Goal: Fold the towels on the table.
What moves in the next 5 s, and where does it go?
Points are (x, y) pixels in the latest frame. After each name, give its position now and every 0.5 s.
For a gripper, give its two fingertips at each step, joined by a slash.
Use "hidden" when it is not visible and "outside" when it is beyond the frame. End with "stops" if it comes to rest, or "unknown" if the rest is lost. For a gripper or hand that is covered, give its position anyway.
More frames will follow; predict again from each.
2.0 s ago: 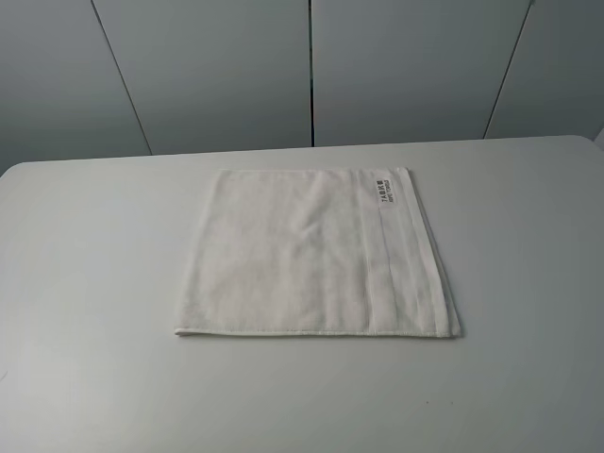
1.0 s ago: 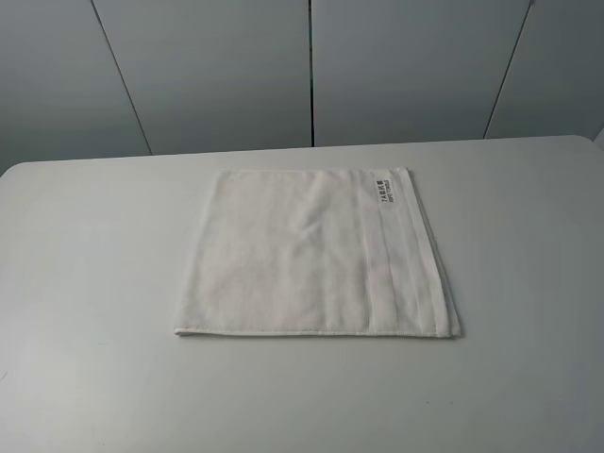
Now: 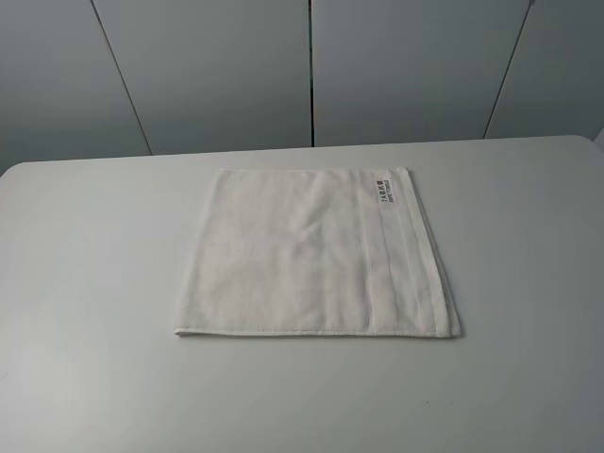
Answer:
left gripper: outside outside outside outside outside (88, 218)/(66, 187) (155, 274)/(149, 227) (174, 302)/(177, 252) (181, 319)/(187, 269) (188, 332)/(195, 283) (190, 334)/(196, 285)
right gripper: outside outside outside outside outside (467, 255)/(531, 237) (448, 311)/(475, 268) (432, 337)/(441, 280) (424, 345)/(431, 286) (426, 348)/(431, 290) (440, 355)/(440, 298)

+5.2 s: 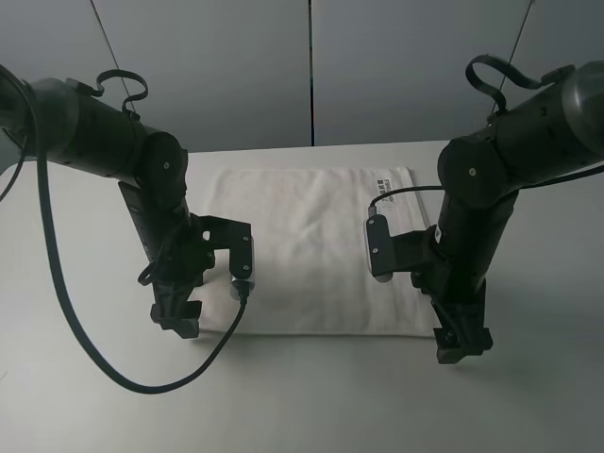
left gripper: (191, 333)/(196, 285) (191, 333)/(197, 285) (192, 333)/(197, 286) (188, 328)/(197, 293) (184, 323)/(196, 300) (179, 317)/(195, 307) (179, 316)/(196, 304) (178, 315)/(195, 300) (169, 311)/(190, 301) (164, 304)/(186, 296) (173, 281)/(187, 270)
right gripper: (448, 360)/(445, 302) (442, 360)/(439, 302) (443, 359)/(439, 303) (447, 351)/(437, 304) (452, 342)/(436, 306) (457, 334)/(434, 308) (457, 334)/(434, 308) (460, 337)/(436, 311) (475, 350)/(447, 330) (483, 352)/(453, 334) (461, 308)/(445, 285)

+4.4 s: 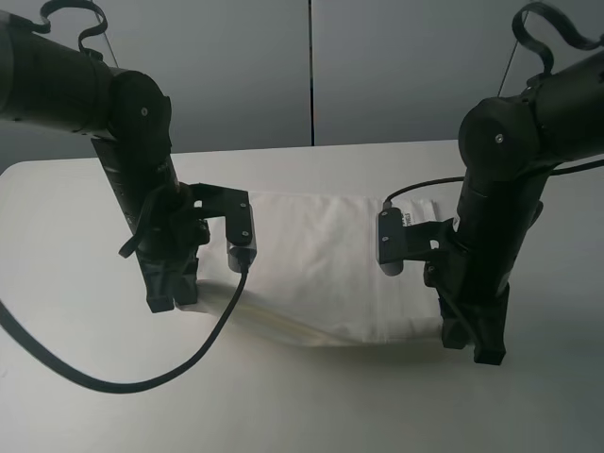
white towel: (319, 267) (318, 253) (317, 238) (315, 219) (313, 206) (313, 216) (311, 224) stops
left gripper: (162, 309)/(186, 301) (171, 286)/(187, 275) (183, 255)/(190, 243) (194, 212)/(196, 201) (196, 189)/(196, 179) (197, 189)/(198, 178) (182, 177)/(177, 160) (169, 168)/(142, 160) (188, 171)/(150, 161) (209, 184)/(168, 171) (212, 204)/(173, 190)
right gripper: (487, 360)/(455, 344) (465, 317)/(447, 295) (444, 272)/(438, 245) (428, 239)/(425, 209) (415, 227)/(416, 192) (406, 231)/(409, 197) (418, 226)/(422, 205) (409, 222)/(468, 207) (401, 222)/(475, 222) (392, 230)/(464, 244) (383, 241)/(451, 260)

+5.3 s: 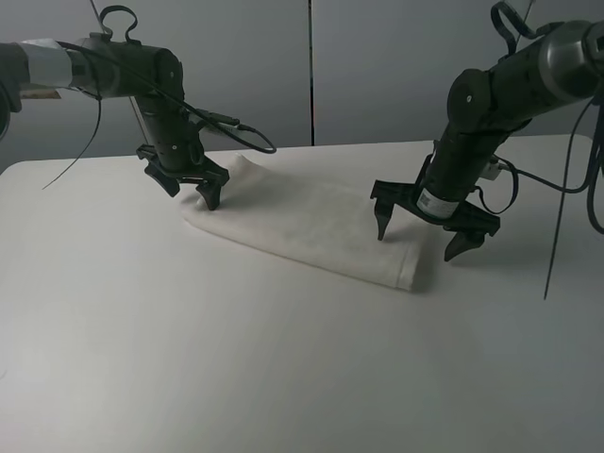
white towel: (311, 224) (311, 224) (311, 224) (309, 222) (310, 218) (310, 211) (301, 208) (284, 199) (275, 193) (266, 185) (261, 182)
left gripper: (212, 209)/(174, 195) (212, 209)/(174, 195) (213, 209)/(174, 195) (213, 209)/(174, 194) (211, 204)/(172, 188) (210, 202)/(171, 187) (212, 205)/(173, 190) (212, 208)/(174, 193) (212, 208)/(174, 193) (212, 208)/(175, 193) (202, 203)/(164, 186)
right gripper: (379, 240)/(446, 260) (369, 241)/(431, 261) (374, 244)/(423, 258) (388, 245)/(401, 243) (389, 233)/(402, 230) (389, 207)/(403, 203) (369, 195)/(384, 192) (337, 167)/(355, 165) (310, 147)/(328, 147) (279, 127)/(299, 128) (262, 121)/(283, 122)

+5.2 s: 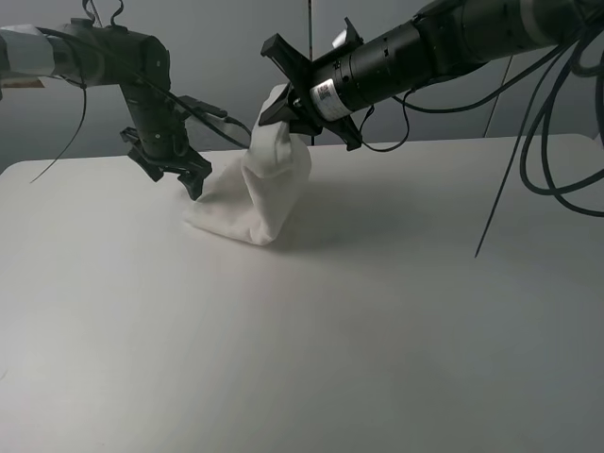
white towel: (260, 183) (256, 183) (258, 178) (261, 202) stops
left gripper: (195, 199)/(157, 180) (151, 176)/(111, 169) (146, 156)/(107, 152) (146, 155)/(107, 151) (109, 147)/(70, 139) (70, 138)/(32, 126) (24, 126)/(0, 114) outside outside outside outside
right gripper: (260, 124)/(281, 124) (263, 121)/(284, 122) (270, 116)/(290, 117) (208, 78)/(265, 121) (261, 90)/(323, 111) (318, 104)/(384, 101) (375, 125)/(445, 102) (459, 172)/(528, 149) (523, 199)/(590, 179) outside outside

